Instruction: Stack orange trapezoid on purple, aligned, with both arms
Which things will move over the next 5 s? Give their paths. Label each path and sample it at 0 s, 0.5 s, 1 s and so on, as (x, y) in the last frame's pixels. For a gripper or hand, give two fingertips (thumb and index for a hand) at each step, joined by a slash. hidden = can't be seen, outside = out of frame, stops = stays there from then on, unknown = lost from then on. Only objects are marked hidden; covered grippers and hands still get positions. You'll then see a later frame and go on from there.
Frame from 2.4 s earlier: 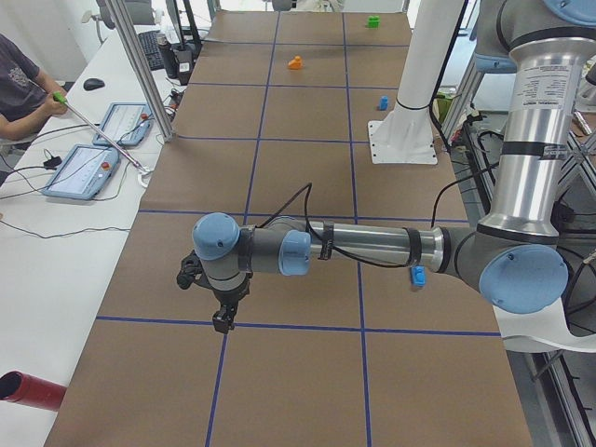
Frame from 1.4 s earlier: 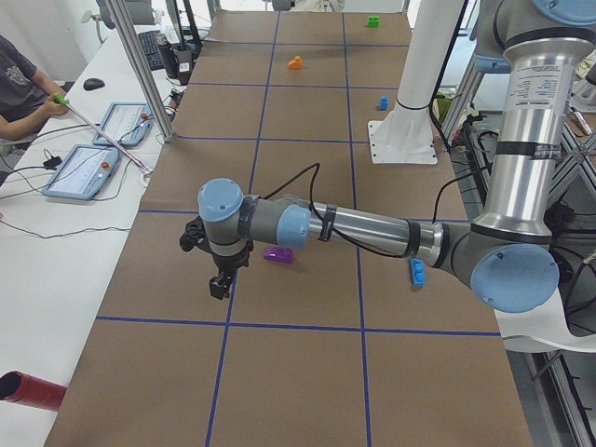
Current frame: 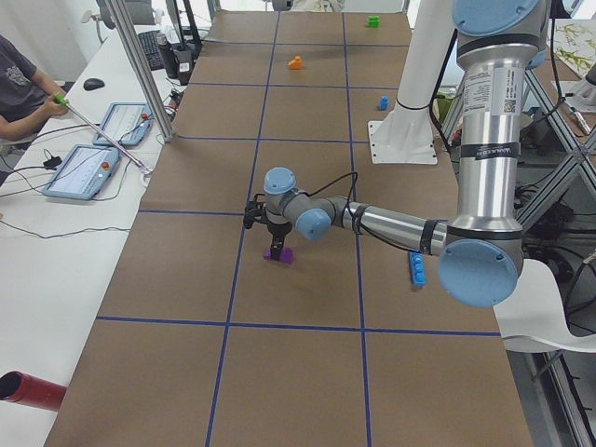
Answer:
purple trapezoid block: (278, 255) (278, 255) (275, 241) (271, 225) (270, 194) (270, 161) (269, 131) (270, 135) (271, 138) stops
human hand on the left: (56, 95)/(62, 100) (56, 95)/(62, 100) (56, 95)/(62, 100) (56, 95)/(62, 100) (56, 95)/(62, 100) (56, 95)/(62, 100) (56, 95)/(62, 100) (56, 95)/(62, 100) (56, 95)/(62, 100) (51, 94)/(58, 99) (34, 89)/(43, 94)
robot's left gripper: (277, 259)/(282, 236) (277, 263)/(283, 243) (281, 257)/(283, 249) (272, 225)/(274, 217) (263, 169)/(267, 163) (271, 139)/(276, 134) (269, 135)/(274, 131) (271, 140)/(276, 136) (255, 134)/(268, 123) (229, 117)/(241, 103) (208, 131)/(226, 116)
robot's right gripper: (289, 8)/(291, 1) (289, 8)/(291, 1) (289, 8)/(291, 2) (289, 8)/(291, 2) (289, 8)/(291, 2) (289, 8)/(291, 2) (289, 9)/(291, 2) (289, 9)/(291, 2) (287, 12)/(288, 5) (287, 36)/(289, 29) (295, 55)/(296, 47)

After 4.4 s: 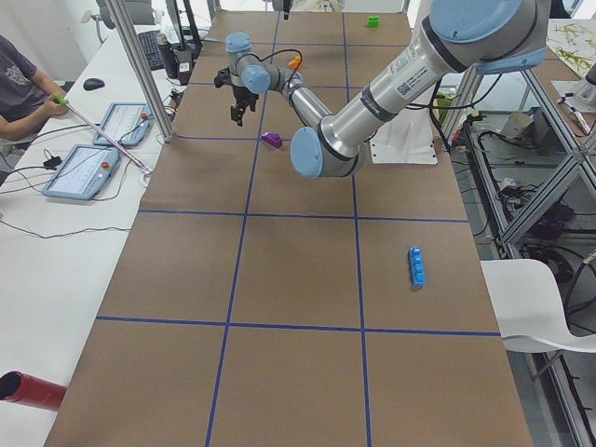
orange trapezoid block: (294, 63) (294, 63) (294, 63) (294, 63) (294, 63) (291, 58) (287, 54) (272, 72) (265, 87) (268, 102) (271, 116)
human hand on the left: (56, 95)/(62, 100) (38, 90)/(47, 96) (20, 85)/(31, 91) (2, 61)/(4, 61) (1, 52)/(0, 45) (1, 52)/(0, 45) (1, 52)/(0, 45) (1, 52)/(0, 45) (8, 58)/(8, 52) (26, 71)/(28, 69) (43, 85)/(48, 87)
robot's left gripper: (233, 121)/(245, 107) (213, 125)/(229, 111) (201, 140)/(220, 126) (201, 147)/(220, 132) (203, 150)/(221, 135) (203, 150)/(222, 135) (203, 153)/(222, 138) (197, 188)/(218, 172) (201, 241)/(222, 221) (210, 269)/(230, 246) (212, 271)/(231, 248)
robot's right gripper: (286, 28)/(288, 22) (294, 52)/(295, 44) (298, 63)/(299, 54) (297, 69)/(297, 61) (297, 71)/(297, 64) (297, 69)/(297, 65) (289, 60)/(290, 57) (273, 71)/(274, 68) (262, 93)/(266, 90) (263, 118)/(269, 115) (268, 128)/(274, 125)

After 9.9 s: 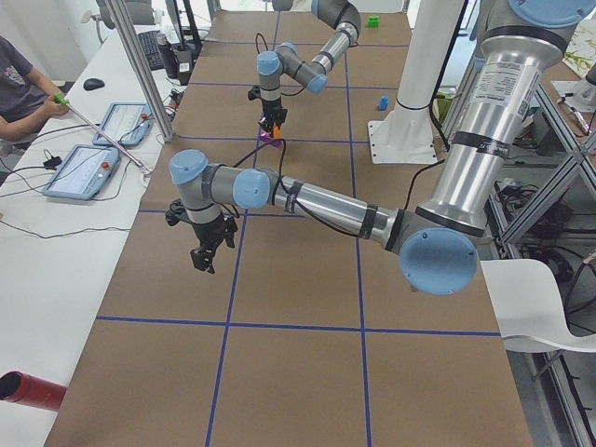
robot's left gripper: (212, 272)/(231, 249) (212, 271)/(231, 248) (211, 271)/(230, 248) (210, 269)/(229, 246) (207, 267)/(227, 244) (204, 270)/(222, 246) (220, 300)/(239, 272) (229, 312)/(246, 282) (236, 319)/(252, 288) stops
robot's right gripper: (271, 137)/(277, 133) (271, 137)/(277, 133) (266, 136)/(281, 127) (264, 115)/(280, 108) (276, 63)/(285, 54) (281, 24)/(283, 15) (291, 10)/(290, 3) (296, 13)/(295, 6) stops

